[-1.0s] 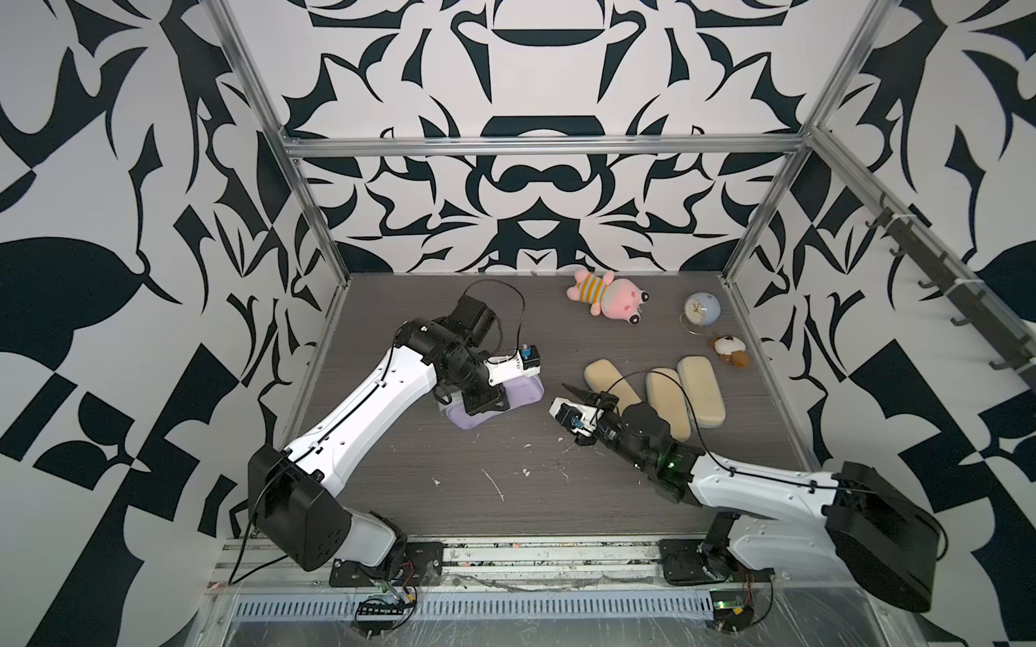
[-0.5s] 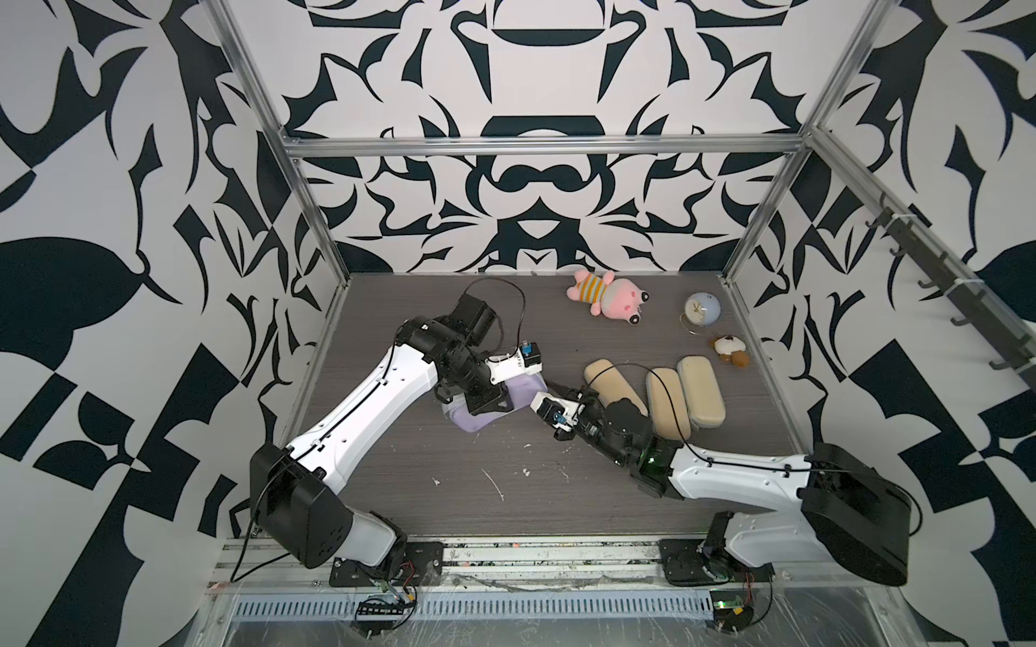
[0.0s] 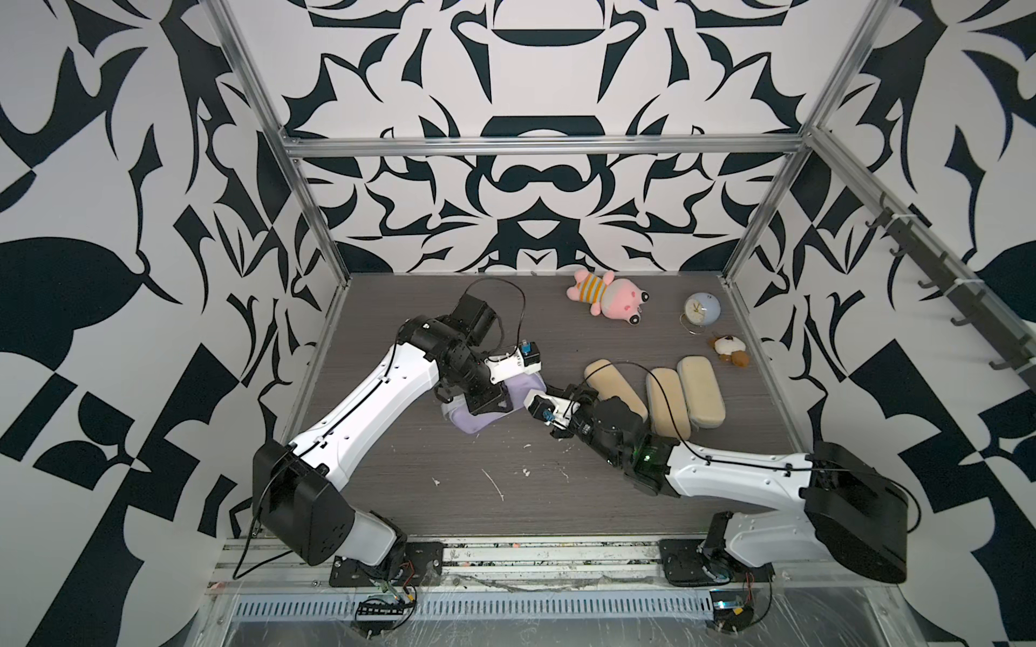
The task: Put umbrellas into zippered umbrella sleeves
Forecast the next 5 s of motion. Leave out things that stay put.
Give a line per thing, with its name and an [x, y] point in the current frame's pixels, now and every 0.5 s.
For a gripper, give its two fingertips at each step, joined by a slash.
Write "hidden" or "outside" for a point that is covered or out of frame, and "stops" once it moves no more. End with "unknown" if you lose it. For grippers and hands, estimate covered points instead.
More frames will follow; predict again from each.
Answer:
lavender zippered umbrella sleeve: [494, 401] [487, 403] [489, 368] [494, 362] [500, 374] [502, 375] [502, 372] [497, 372] [506, 366] [527, 400] [538, 422]
left gripper: [512, 409]/[494, 391] [507, 409]/[489, 393] [511, 373]/[496, 365] [517, 367]/[502, 360] [522, 378]/[508, 371] [524, 380]/[510, 372] [524, 375]/[510, 369] [518, 370]/[507, 367] [524, 359]/[514, 361] [542, 392]/[532, 399] [524, 412]/[514, 413]
right gripper: [544, 385]/[539, 393] [537, 383]/[533, 391] [505, 433]/[506, 441] [534, 386]/[531, 394] [536, 381]/[534, 386] [533, 377]/[531, 382] [523, 395]/[521, 400] [499, 421]/[497, 425] [500, 414]/[498, 418] [549, 381]/[556, 402] [596, 364]/[605, 394]

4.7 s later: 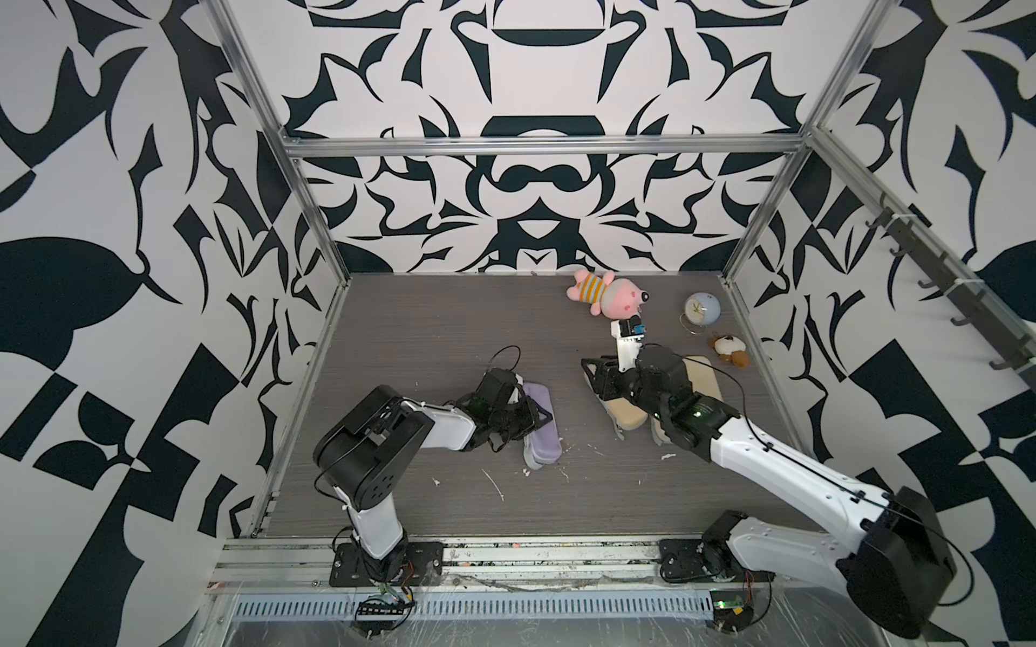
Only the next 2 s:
left gripper: [552, 417]/[542, 425] [506, 408]/[495, 405] [460, 399]/[448, 384] [414, 390]/[401, 364] [414, 387]/[400, 361]
right gripper: [581, 361]/[594, 393] [605, 366]/[613, 395] [630, 370]/[632, 397] [654, 375]/[651, 400] [652, 370]/[649, 395]

